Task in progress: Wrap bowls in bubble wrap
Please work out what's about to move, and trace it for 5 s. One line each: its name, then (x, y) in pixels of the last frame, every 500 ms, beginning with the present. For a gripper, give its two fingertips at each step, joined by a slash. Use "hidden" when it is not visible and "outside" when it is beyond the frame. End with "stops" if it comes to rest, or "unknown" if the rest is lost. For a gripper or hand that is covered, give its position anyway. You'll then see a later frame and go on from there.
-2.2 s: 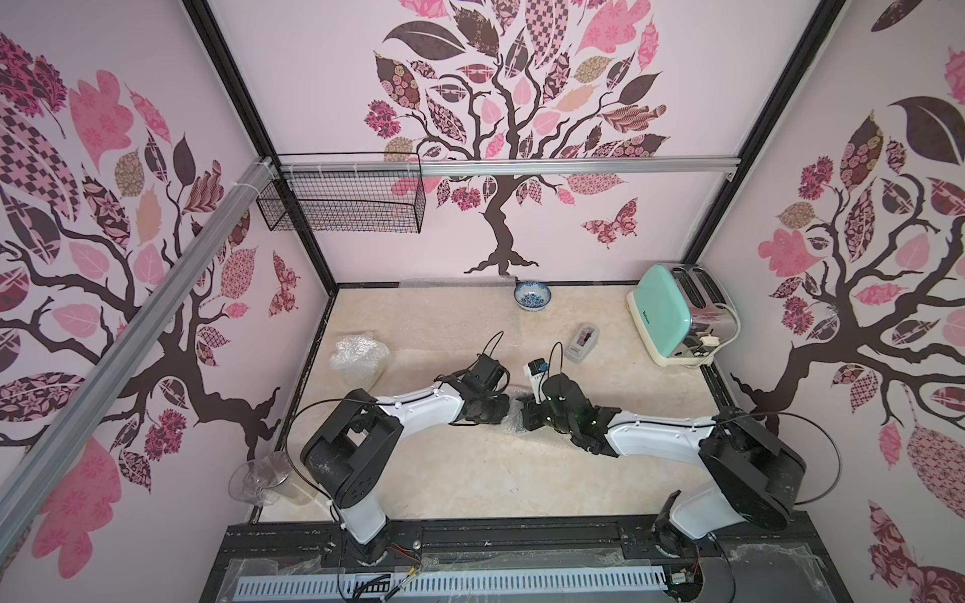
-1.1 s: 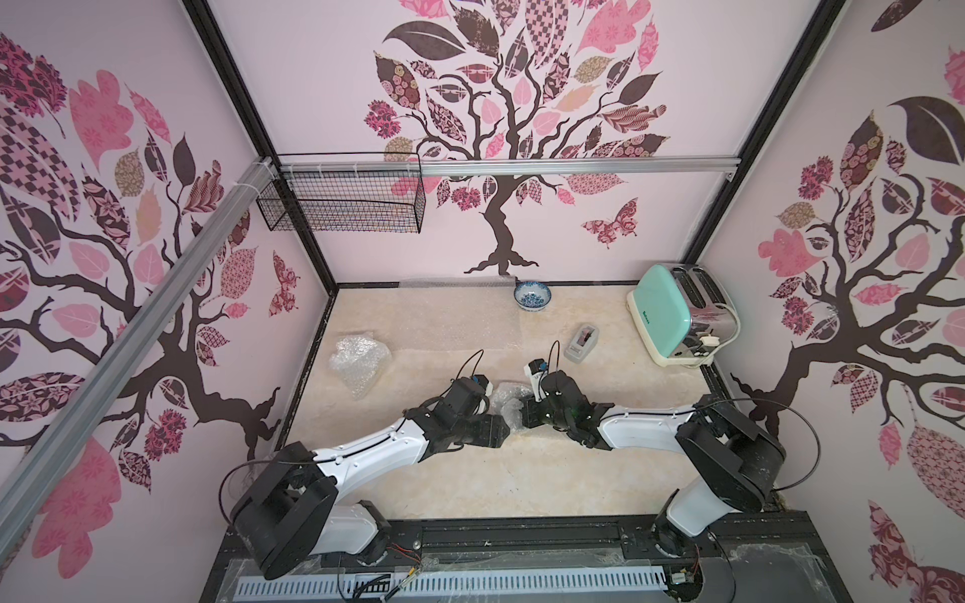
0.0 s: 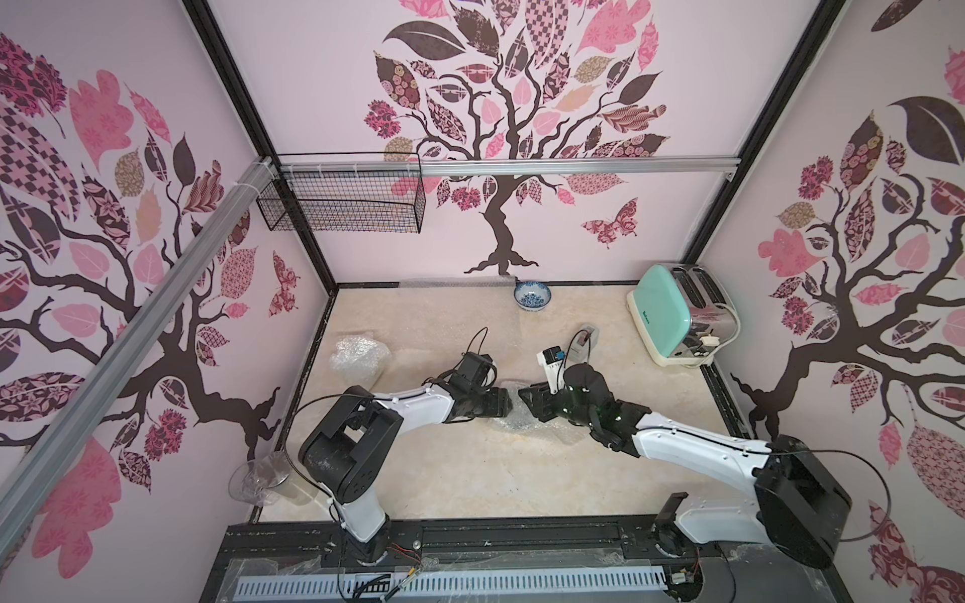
robot's right gripper: (520, 391)/(531, 386) (556, 404)/(584, 397) (569, 426)/(599, 422) (580, 424)/(590, 423) (560, 400)/(560, 400) (520, 389)/(520, 389) (512, 390)/(513, 390) (557, 361)/(573, 357) (588, 400)/(592, 401) (545, 409)/(545, 409) (523, 400)/(523, 400)

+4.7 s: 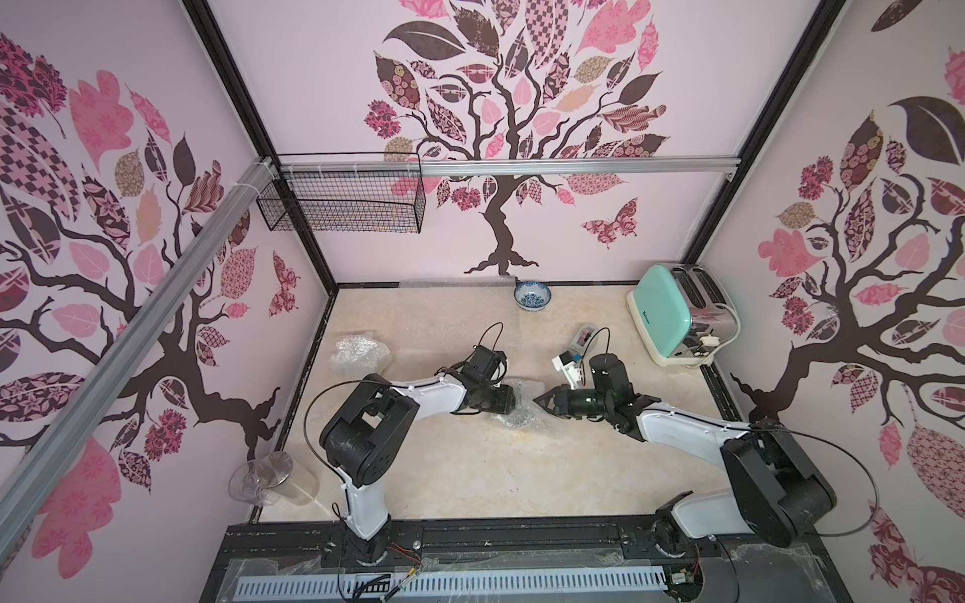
robot's left gripper: (502, 403)/(516, 405) (502, 404)/(516, 405) (484, 404)/(505, 403) (490, 382)/(512, 379) (493, 403)/(518, 400) (493, 401)/(509, 399) (496, 403)/(505, 402) (495, 406)/(504, 404) (497, 406)/(506, 406) stops
robot's right gripper: (532, 403)/(532, 403) (519, 400)/(520, 400) (515, 399)/(515, 399) (516, 400)/(516, 400) (514, 400)/(514, 400) (511, 398)/(512, 398) (513, 394)/(519, 393) stops

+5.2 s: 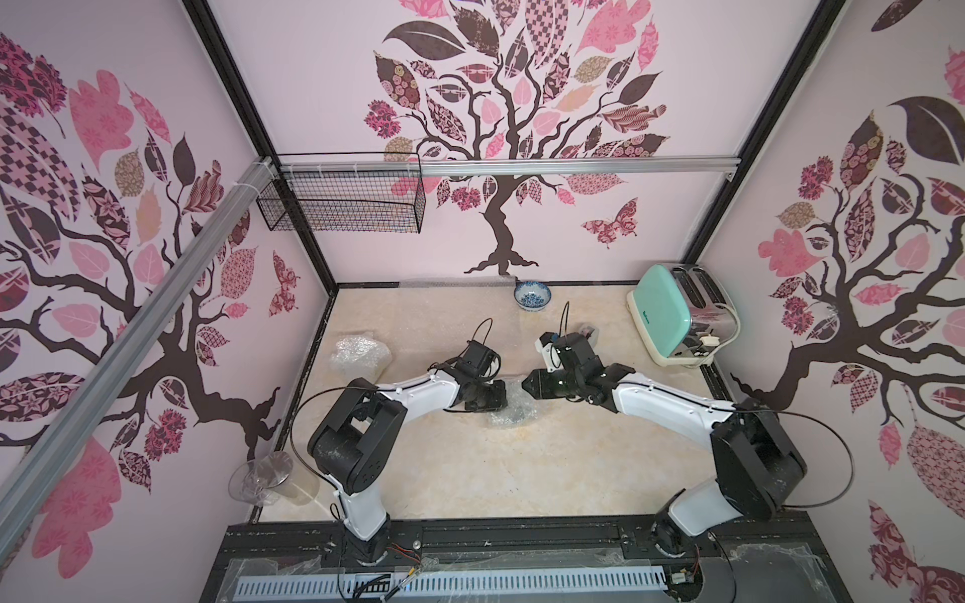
robot's right gripper: (522, 383)/(531, 382) (595, 340)/(606, 346) (583, 341)/(589, 347) (577, 340)/(582, 346) (575, 339)/(577, 342) (576, 341)/(576, 341) (576, 339)/(576, 339) (574, 339)/(574, 339) (570, 357)/(570, 357) (570, 359)/(570, 359) (566, 364)/(566, 364)

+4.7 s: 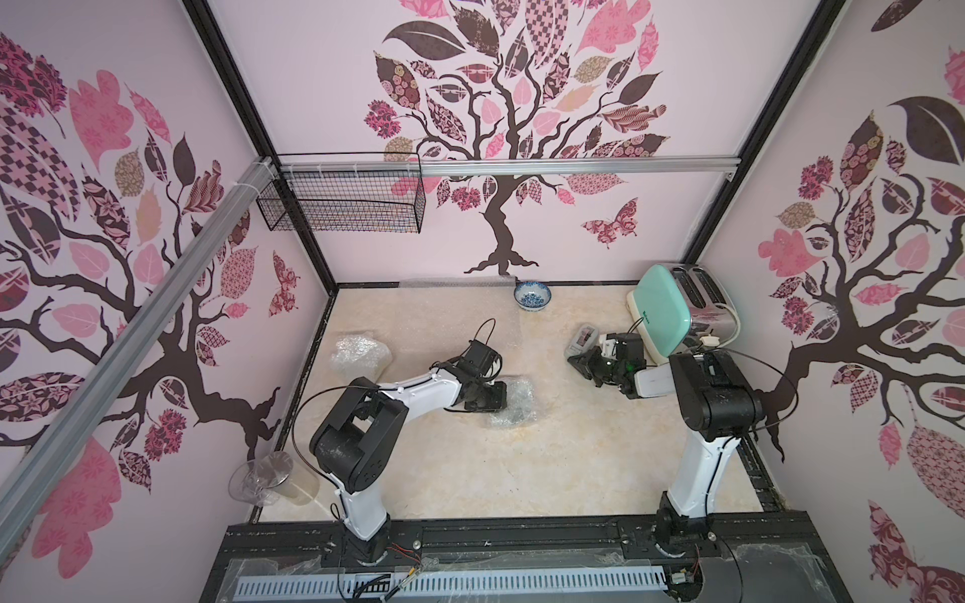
clear tape strip: (568, 357) (564, 366) (532, 392) (513, 409) (510, 407) (508, 405) (506, 403) stops
robot's left gripper: (502, 406)/(504, 406) (502, 406)/(504, 406) (502, 406)/(504, 406) (502, 406)/(504, 406) (502, 406)/(504, 406) (501, 406)/(503, 406) (501, 406)/(503, 405) (493, 406)/(501, 405) (487, 401)/(504, 398) (482, 397)/(502, 393) (478, 398)/(498, 395)
robot's right gripper: (568, 359)/(569, 359) (564, 367)/(565, 367) (530, 378)/(530, 378) (514, 411)/(514, 411) (512, 409)/(512, 409) (508, 405)/(508, 405) (507, 401)/(507, 401) stops

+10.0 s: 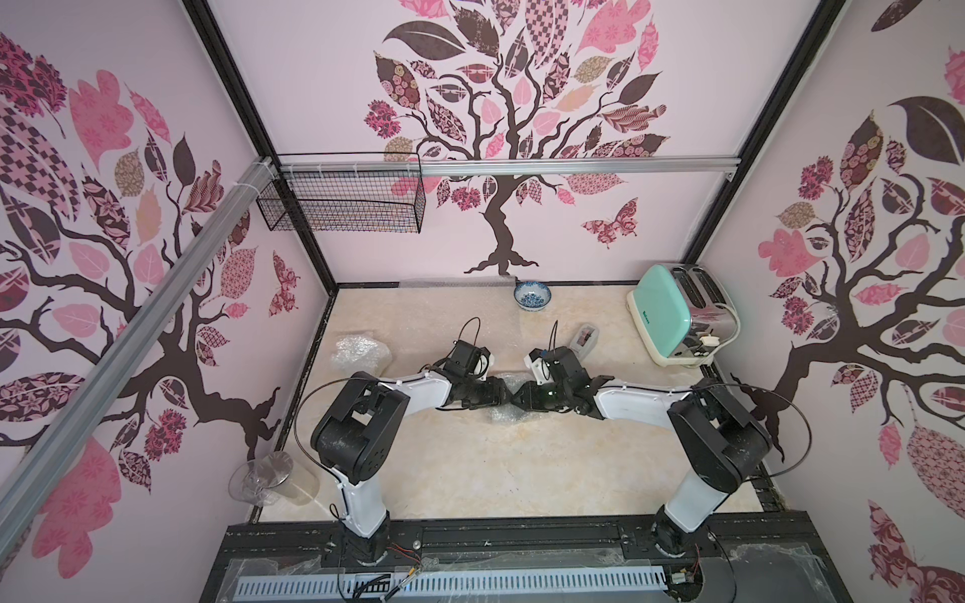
clear bubble wrap sheet: (511, 398) (511, 398) (511, 398) (511, 398) (511, 398) (511, 398) (510, 397) (471, 384) (443, 371) (437, 365) (436, 365)
small patterned bowl: (511, 399) (511, 399) (511, 399) (511, 399) (511, 399) (511, 399) (510, 398) (470, 386) (441, 372) (435, 366) (434, 366)
clear tape strip: (510, 399) (510, 399) (510, 399) (510, 399) (510, 399) (509, 399) (508, 397) (470, 384) (441, 371) (435, 365) (434, 365)
robot's left gripper: (493, 400)/(511, 397) (493, 400)/(511, 397) (493, 400)/(511, 397) (493, 400)/(511, 397) (493, 400)/(510, 397) (493, 400)/(510, 397) (490, 400)/(506, 397) (449, 391)/(461, 384) (416, 379)/(425, 369) (409, 373)/(425, 355) (397, 357)/(415, 340)
robot's right gripper: (510, 399)/(515, 399) (515, 400)/(517, 400) (514, 404)/(518, 404) (516, 394)/(521, 394) (512, 404)/(513, 404) (512, 404)/(512, 404) (521, 373)/(527, 371) (530, 387)/(537, 386) (530, 389)/(537, 388) (528, 390)/(535, 389) (522, 359)/(535, 361)

